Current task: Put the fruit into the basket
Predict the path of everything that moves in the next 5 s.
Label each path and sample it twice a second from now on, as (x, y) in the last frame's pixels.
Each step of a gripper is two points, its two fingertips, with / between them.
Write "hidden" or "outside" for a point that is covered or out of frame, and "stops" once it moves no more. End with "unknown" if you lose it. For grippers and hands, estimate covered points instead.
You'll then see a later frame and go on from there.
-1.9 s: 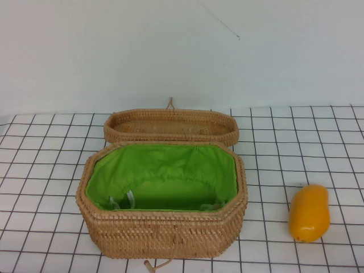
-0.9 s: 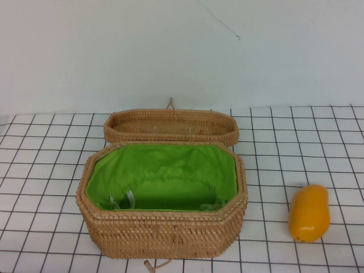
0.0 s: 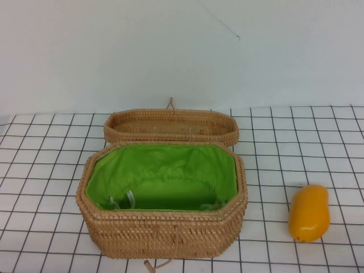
black robot gripper: outside outside outside outside outside outside (348, 181)/(361, 184) (322, 187)/(349, 197) (295, 193)/(337, 209) (289, 205)/(334, 220) (290, 211)/(332, 223)

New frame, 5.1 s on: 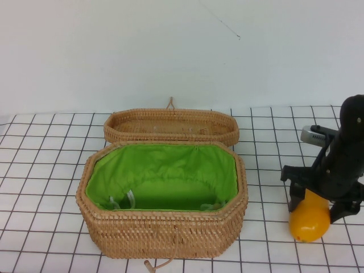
orange-yellow mango: (309, 213) (285, 147) (243, 152) (196, 176) (172, 196) (169, 198) stops
black robot gripper: (291, 212)/(331, 223) (268, 147)/(307, 148) (230, 158)/(260, 151) (187, 189)/(208, 174) (166, 191)/(184, 176) outside outside outside outside outside outside

